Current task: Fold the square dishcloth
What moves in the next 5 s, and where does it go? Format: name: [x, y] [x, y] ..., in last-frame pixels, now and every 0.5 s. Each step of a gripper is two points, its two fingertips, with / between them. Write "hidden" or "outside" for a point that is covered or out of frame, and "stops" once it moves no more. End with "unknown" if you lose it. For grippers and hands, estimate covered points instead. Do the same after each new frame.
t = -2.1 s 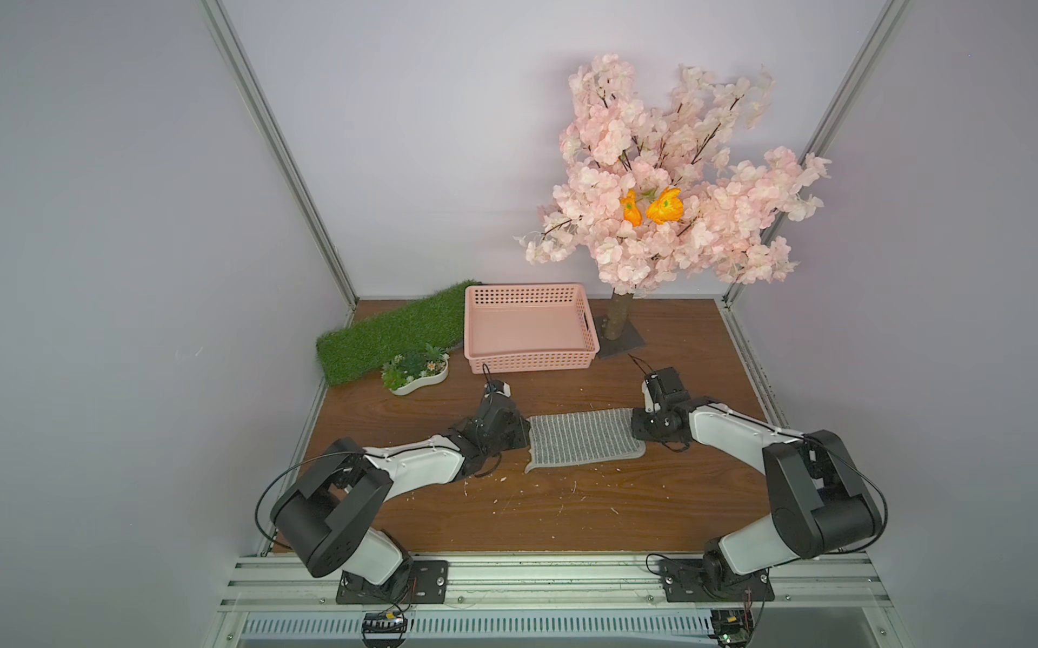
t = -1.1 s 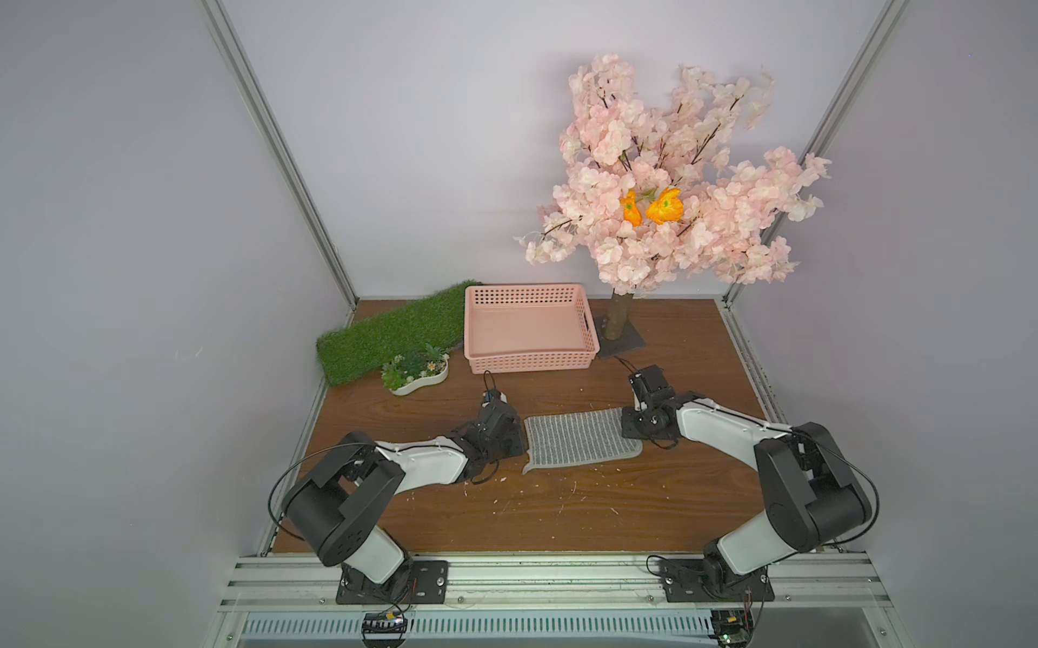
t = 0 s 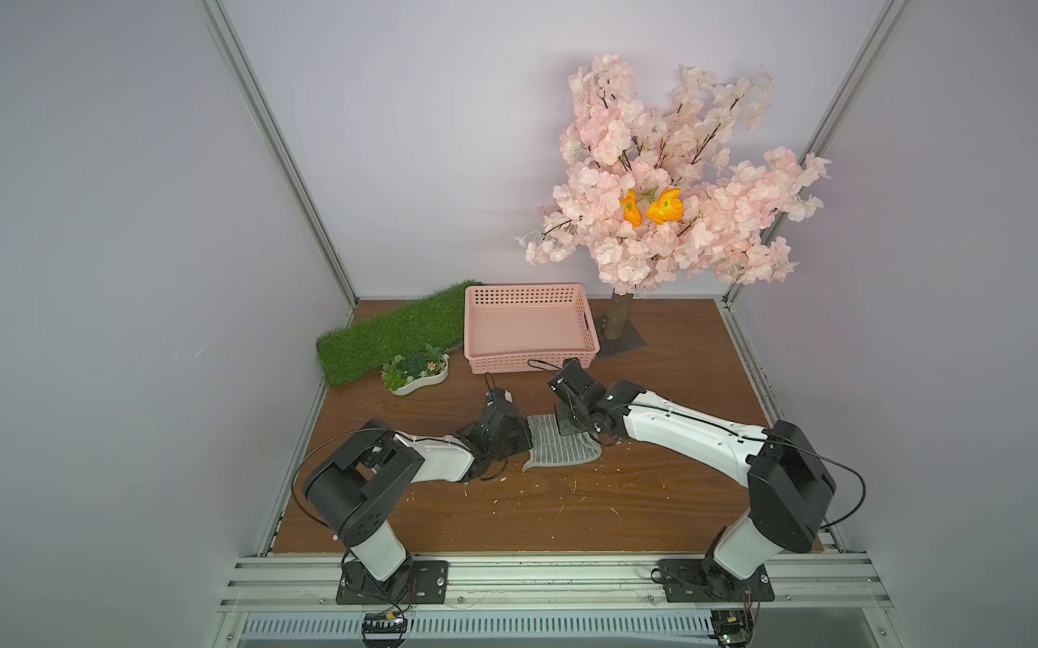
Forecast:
robot's left gripper: [531, 433]/[531, 433] [531, 433]/[531, 433] [531, 433]/[531, 433] [530, 434]/[530, 434] [525, 435]/[527, 434] [515, 429]/[516, 428] [550, 410]/[553, 410] [542, 425]/[545, 425] [535, 432]/[537, 433] [542, 427]/[546, 428] [539, 449]/[543, 449]
robot's right gripper: [571, 416]/[571, 416] [542, 419]/[542, 419] [536, 424]/[536, 424] [533, 428]/[533, 428] [526, 426]/[535, 425] [553, 419]/[558, 420] [576, 423]/[579, 424] [563, 431]/[566, 432] [567, 455]/[569, 456] [567, 450]/[569, 451] [555, 421]/[557, 423]

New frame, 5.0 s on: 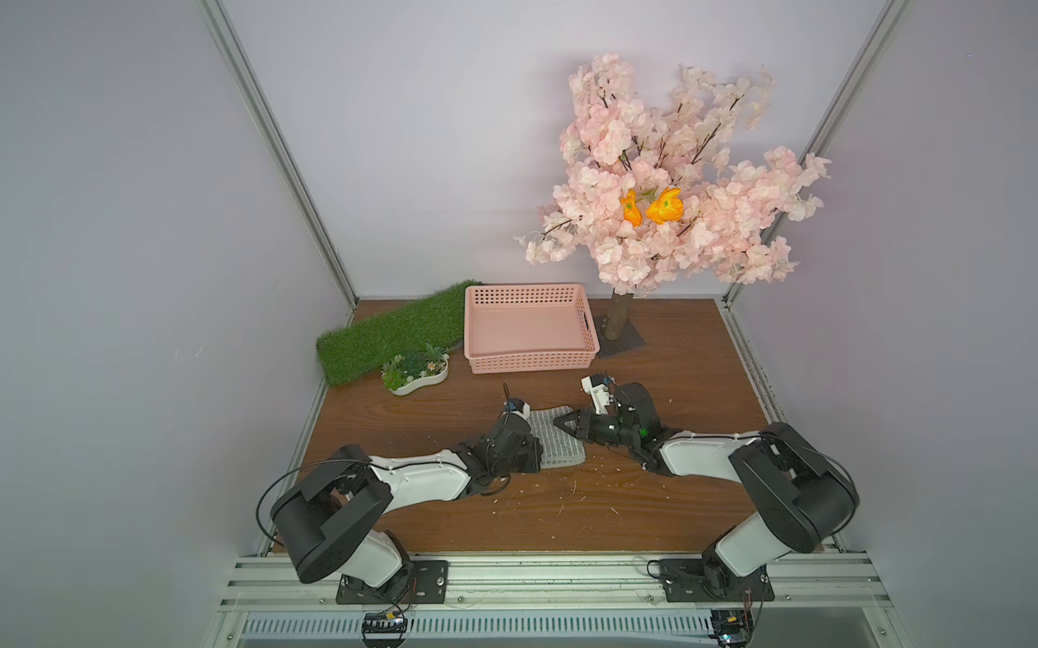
robot's left gripper: [539, 449]/[543, 449] [537, 455]/[540, 455] [537, 455]/[540, 455] [537, 454]/[540, 454] [543, 419]/[550, 419] [531, 417]/[536, 417] [525, 418]/[529, 417] [526, 415]/[531, 414] [519, 394]/[534, 392] [465, 394]/[493, 388] [420, 405]/[461, 390]
robot's right gripper: [555, 421]/[557, 423] [546, 416]/[547, 417] [551, 407]/[552, 408] [559, 398]/[560, 399] [567, 393]/[568, 394] [565, 436]/[566, 437] [566, 451]/[568, 452] [561, 453]/[562, 454] [571, 414]/[578, 416] [616, 388]/[651, 399] [658, 379]/[698, 393]

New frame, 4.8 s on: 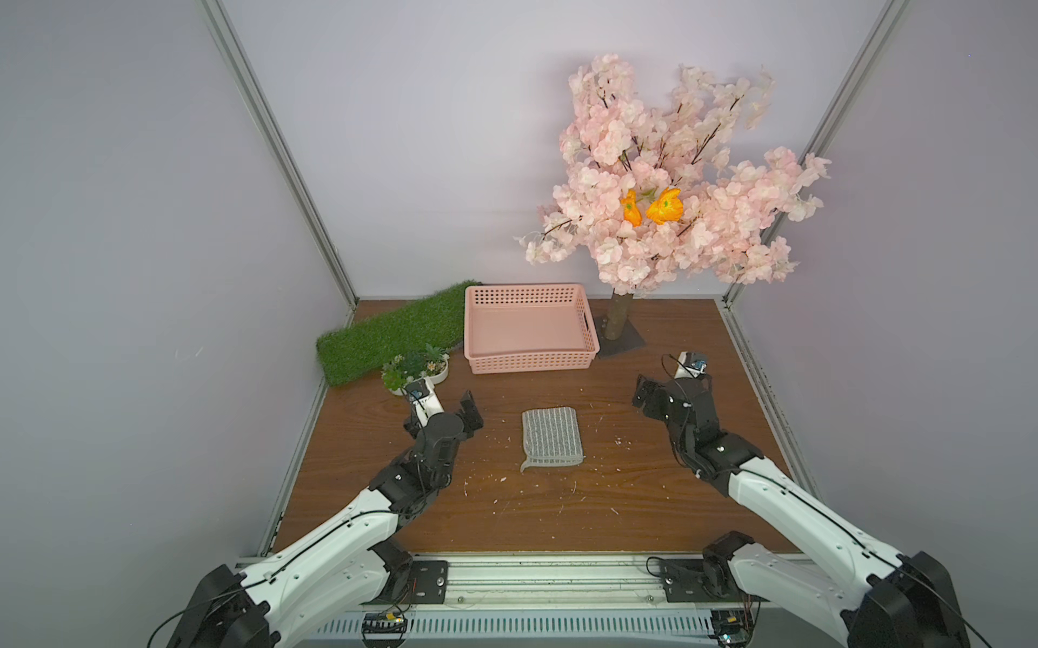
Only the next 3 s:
robot's left gripper: [430, 405]/[468, 392] [399, 407]/[438, 390] [370, 396]/[411, 380] [378, 388]/[420, 378] [392, 388]/[433, 385] stops
robot's right gripper: [641, 377]/[681, 389] [685, 378]/[727, 397] [690, 379]/[733, 395] [683, 377]/[725, 387] [676, 375]/[717, 382] stops

